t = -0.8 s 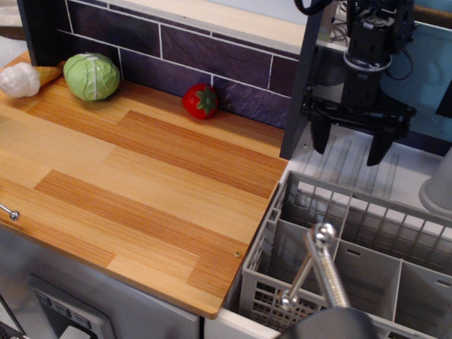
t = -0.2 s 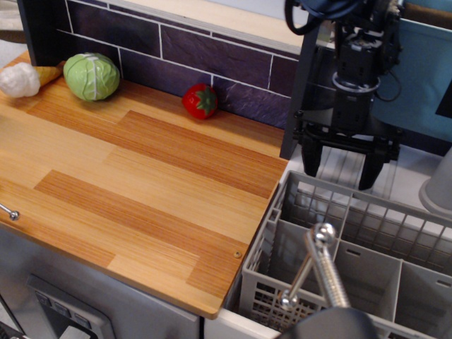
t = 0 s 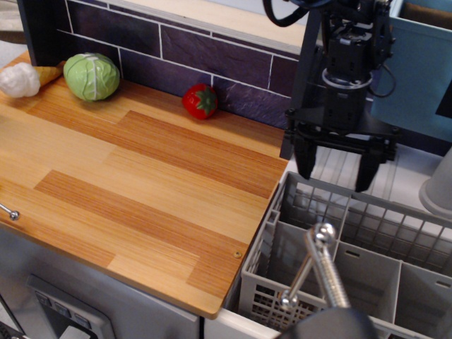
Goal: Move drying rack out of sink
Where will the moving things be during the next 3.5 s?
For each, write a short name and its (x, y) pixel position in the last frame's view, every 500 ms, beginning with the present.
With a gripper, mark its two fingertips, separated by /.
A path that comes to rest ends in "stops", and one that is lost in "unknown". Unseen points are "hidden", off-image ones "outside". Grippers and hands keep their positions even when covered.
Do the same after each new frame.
grey plastic drying rack: (387, 291) (387, 291) (387, 291) (388, 292) (397, 274) (400, 237) (314, 182) (213, 133)
black robot gripper: (305, 179)/(360, 191) (317, 213)/(373, 227) (327, 235)/(370, 247) (334, 237)/(354, 244) (340, 205)/(355, 210) (334, 149)/(352, 155) (257, 96)/(275, 102) (169, 55)/(187, 61)

